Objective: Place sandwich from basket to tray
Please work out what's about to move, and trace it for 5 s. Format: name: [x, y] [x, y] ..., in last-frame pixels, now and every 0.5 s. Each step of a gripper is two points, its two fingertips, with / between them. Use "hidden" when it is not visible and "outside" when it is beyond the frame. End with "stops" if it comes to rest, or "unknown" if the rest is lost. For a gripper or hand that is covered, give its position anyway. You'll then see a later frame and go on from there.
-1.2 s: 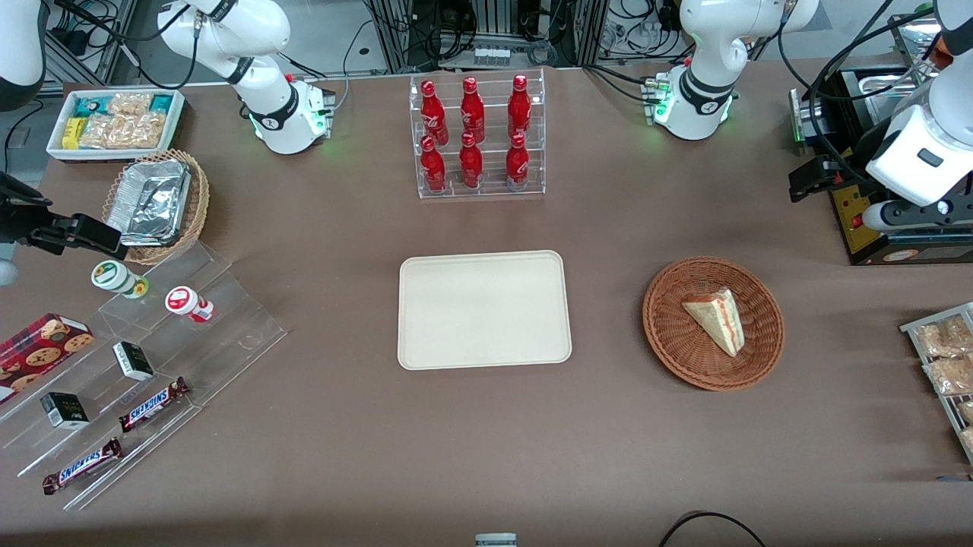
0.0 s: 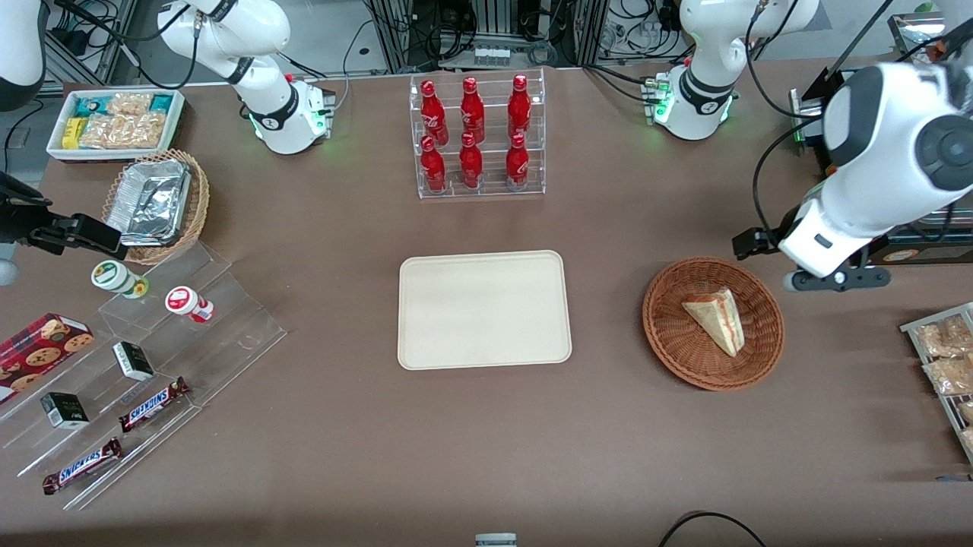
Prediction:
wrapped triangular sandwich: [716, 319] [716, 319] [716, 319] [716, 319] [716, 319] [716, 319] [716, 319] [710, 319] [681, 318] [652, 318] [614, 317]
gripper: [740, 256]/[793, 252] [721, 280]/[769, 277] [710, 288]/[755, 286] [713, 295]/[754, 283] [719, 312]/[750, 287] [715, 313]/[744, 285] [699, 315]/[728, 290] [700, 314]/[722, 296] [714, 305]/[724, 298] [686, 301]/[693, 298] [604, 288]/[611, 286]

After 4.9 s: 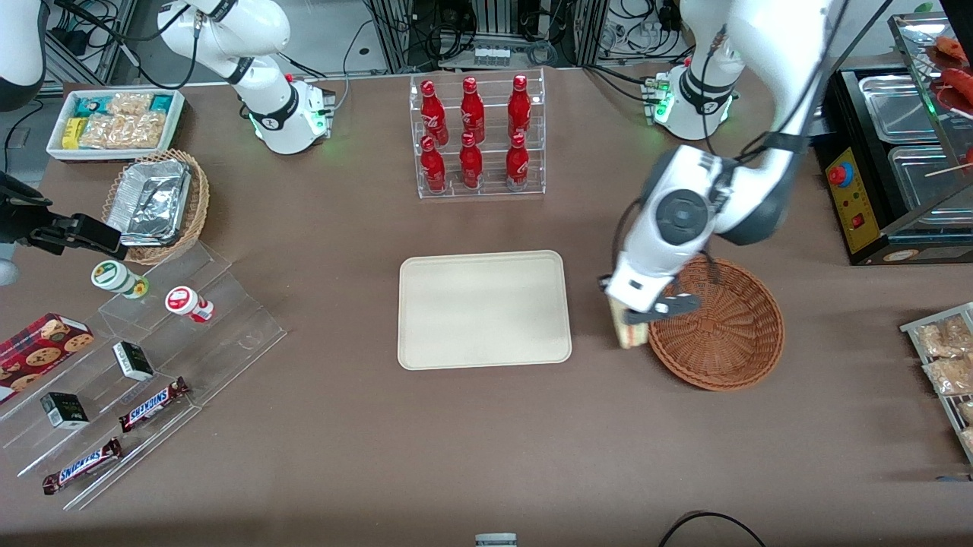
wrapped triangular sandwich: [628, 318] [555, 314] [503, 309] [489, 307] stops
gripper: [622, 290]/[629, 288] [543, 290]/[550, 288] [497, 287]/[504, 286] [481, 287]/[488, 285] [483, 288]/[489, 286] [473, 291]/[497, 285] [463, 285]/[504, 274] [490, 278]/[536, 268] [567, 291]/[618, 285] [664, 271]/[718, 269] [741, 238]/[798, 235]

